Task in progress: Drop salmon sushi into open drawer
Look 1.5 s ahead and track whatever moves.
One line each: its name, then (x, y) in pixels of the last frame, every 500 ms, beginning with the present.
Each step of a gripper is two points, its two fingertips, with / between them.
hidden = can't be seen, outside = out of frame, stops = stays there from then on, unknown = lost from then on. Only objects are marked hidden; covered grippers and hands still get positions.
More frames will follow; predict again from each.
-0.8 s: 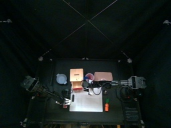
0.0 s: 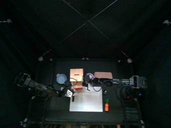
salmon sushi: (73, 92) (75, 86) (75, 85) (76, 85)
left gripper: (72, 94)/(74, 91) (75, 88)/(75, 85) (75, 87)/(76, 84) (76, 87)/(76, 84)
right gripper: (81, 86)/(81, 84) (79, 81)/(79, 80) stops

